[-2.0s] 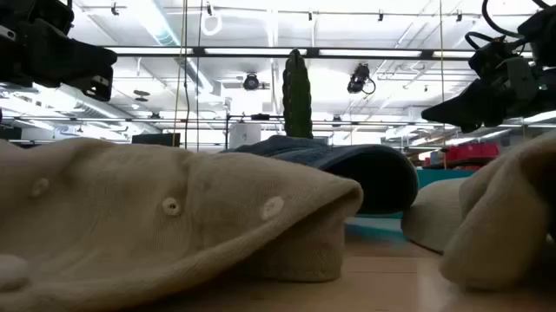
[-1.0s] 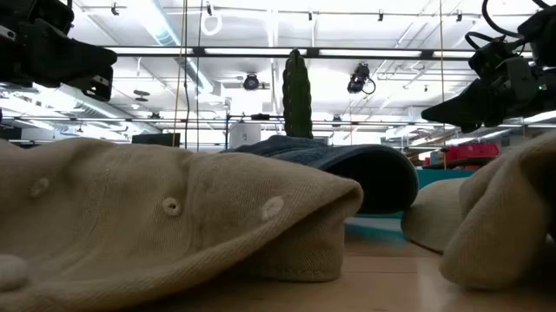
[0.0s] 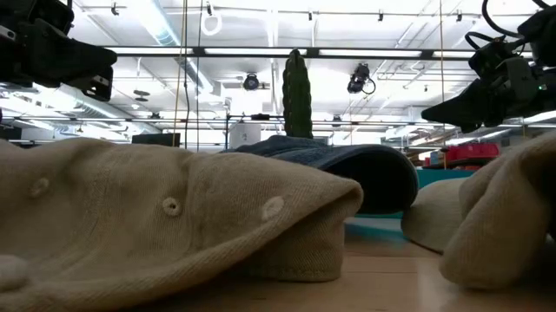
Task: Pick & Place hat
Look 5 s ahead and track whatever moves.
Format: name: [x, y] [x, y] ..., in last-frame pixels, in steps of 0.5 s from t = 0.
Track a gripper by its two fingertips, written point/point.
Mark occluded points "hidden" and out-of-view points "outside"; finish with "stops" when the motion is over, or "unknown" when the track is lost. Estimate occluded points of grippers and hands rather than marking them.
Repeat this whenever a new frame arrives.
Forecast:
robot's right gripper: [424, 113]/[423, 113] [424, 113]/[423, 113] [424, 113]/[423, 113] [422, 101]/[422, 102] [429, 37]/[429, 38] outside outside outside outside outside outside

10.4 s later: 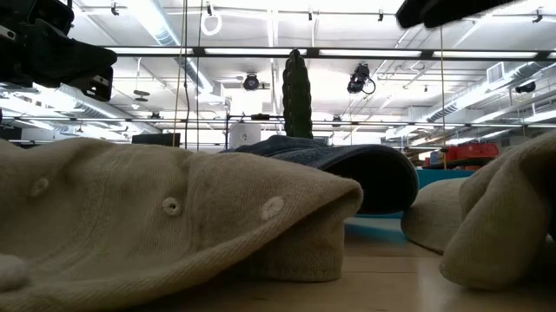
dark blue denim cap: [320, 175] [320, 175] [311, 179] [313, 161] [331, 150] [349, 138] [367, 127] [400, 156] [408, 169] [412, 172] hidden
beige baseball cap: [169, 221] [169, 221] [169, 221] [175, 221] [177, 221] stops
beige baseball cap: [489, 214] [489, 214] [478, 215] stops
robot's right gripper: [420, 29]/[400, 29] [414, 144]/[363, 98] [358, 170]/[341, 124] [343, 127]/[342, 124] outside [355, 10]/[356, 9] [390, 81]/[390, 81] [411, 121]/[411, 121] [414, 136]/[413, 135] [415, 146]/[414, 137] [422, 125]/[422, 115]

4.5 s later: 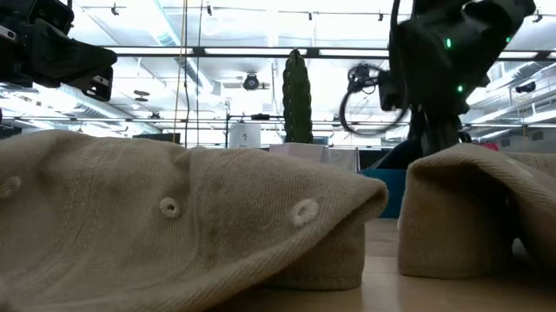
dark blue denim cap: hidden hidden hidden hidden hidden hidden hidden hidden hidden [483, 110] [420, 106]
robot's right gripper: [415, 146]/[414, 137] [422, 125]/[422, 115] [465, 110]/[460, 115] outside outside outside outside outside outside [518, 67]/[518, 67] [433, 86]/[433, 86]

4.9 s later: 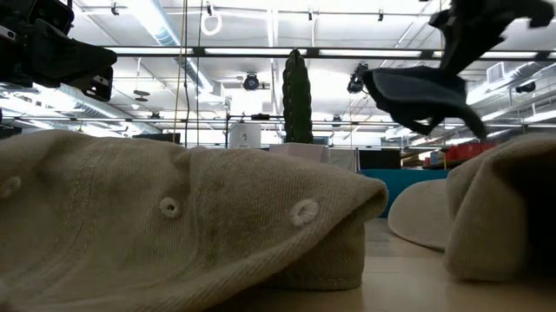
dark blue denim cap: [422, 100] [410, 132] [399, 161] [395, 177] [395, 177] [397, 180] [399, 184] stops
robot's right gripper: [444, 82]/[444, 82] [411, 101]/[411, 101] [418, 156]/[418, 156] [416, 179]/[415, 178] [395, 144]/[392, 142] [366, 156]/[366, 156] [366, 198]/[366, 198] [365, 172]/[365, 172] [410, 146]/[410, 146] [420, 184]/[420, 184] [415, 187]/[415, 187]

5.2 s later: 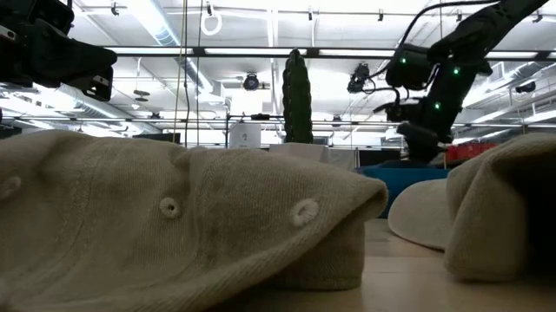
robot's left gripper: [116, 58]/[114, 57] [116, 58]/[114, 57] [116, 58]/[114, 57] [116, 58]/[114, 57] [116, 58]/[114, 57] [116, 58]/[114, 57] [116, 58]/[114, 57] [117, 38]/[115, 36] outside outside outside
robot's right gripper: [410, 174]/[410, 174] [387, 130]/[389, 131] [355, 52]/[354, 54] outside outside outside [469, 48]/[466, 49] [461, 64]/[458, 65] stops

